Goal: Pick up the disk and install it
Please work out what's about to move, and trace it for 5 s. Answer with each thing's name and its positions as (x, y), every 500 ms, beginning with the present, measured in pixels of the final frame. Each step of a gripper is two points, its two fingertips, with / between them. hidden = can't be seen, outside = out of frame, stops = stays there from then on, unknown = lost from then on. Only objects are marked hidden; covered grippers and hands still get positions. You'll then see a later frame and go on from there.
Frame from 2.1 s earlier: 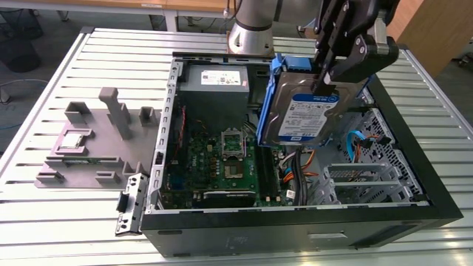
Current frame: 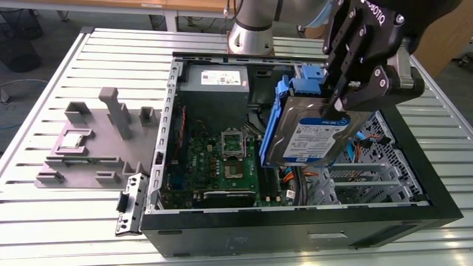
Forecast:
hard disk in blue caddy: (316, 124) (317, 127) (318, 129) (321, 131) (326, 132) (332, 132) (338, 133) (344, 134) (356, 134) (365, 134) (372, 134)
black two-finger gripper: (330, 117)/(326, 100) (331, 120)/(327, 103) (332, 122)/(329, 106) (336, 125)/(332, 108) (343, 126)/(339, 109) (350, 127)/(345, 110) (357, 128)/(352, 111) (365, 129)/(360, 112) (380, 129)/(374, 112) (390, 129)/(385, 112) (399, 129)/(393, 112)

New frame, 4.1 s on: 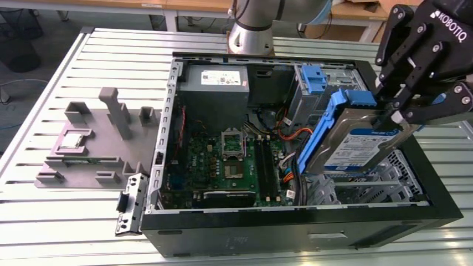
hard disk in blue caddy: (358, 134) (366, 134) (373, 134) (378, 134) (381, 135) (385, 135) (388, 135) (392, 135) (393, 136) (393, 138) (392, 140)
black two-finger gripper: (383, 129)/(377, 112) (392, 129)/(386, 112) (400, 129)/(394, 113) (406, 129)/(400, 113) (410, 129)/(404, 113) (415, 130)/(409, 113) (420, 130)/(414, 114) (425, 130)/(418, 114) (426, 131)/(419, 115) (426, 133)/(419, 117) (425, 134)/(418, 119)

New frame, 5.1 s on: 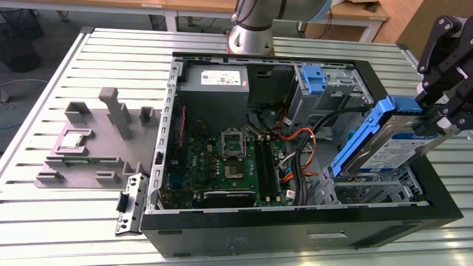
hard disk in blue caddy: (392, 140) (390, 142) (389, 143) (389, 143) (389, 143) (388, 144) (387, 145) (384, 148) (382, 150) (379, 153) (378, 154)
black two-finger gripper: (425, 134)/(418, 119) (424, 136)/(417, 120) (423, 137)/(416, 122) (422, 138)/(416, 122) (421, 139)/(415, 123) (421, 139)/(414, 124) (419, 141)/(412, 125) (415, 144)/(408, 129) (411, 148)/(404, 133) (408, 150)/(401, 136) (406, 152)/(400, 138)

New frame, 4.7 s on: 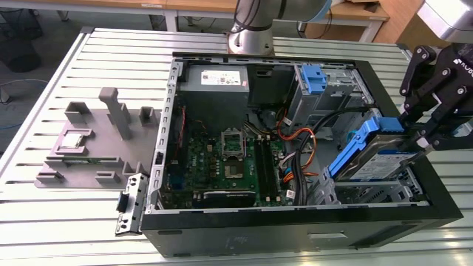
hard disk in blue caddy: (378, 154) (378, 154) (377, 155) (377, 155) (373, 159) (369, 162) (364, 168) (358, 176) (353, 183) stops
black two-finger gripper: (406, 151)/(400, 137) (406, 152)/(399, 138) (405, 153)/(399, 139) (404, 154)/(398, 140) (399, 158)/(393, 144) (394, 163)/(388, 149) (393, 164)/(385, 148) (393, 165)/(383, 146) (393, 165)/(381, 143) (390, 167)/(378, 144) (386, 170)/(374, 147)

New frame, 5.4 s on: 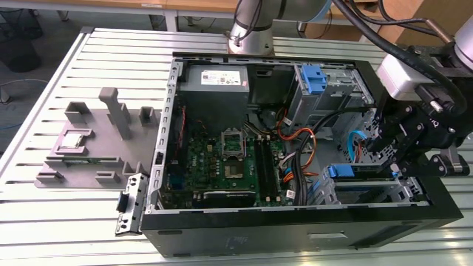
black two-finger gripper: (382, 172)/(371, 150) (382, 172)/(371, 150) (382, 172)/(371, 150) (382, 171)/(371, 149) (381, 171)/(370, 149) (380, 169)/(369, 147) (378, 168)/(367, 146) stops

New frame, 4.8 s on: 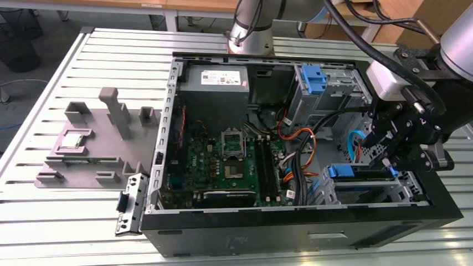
black two-finger gripper: (374, 167)/(364, 146) (375, 166)/(365, 145) (377, 165)/(366, 143) (378, 164)/(367, 142) (380, 162)/(369, 140) (383, 160)/(371, 137) (386, 157)/(374, 134) (388, 155)/(376, 132) (388, 155)/(376, 132) (385, 152)/(374, 129) (383, 149)/(372, 127)

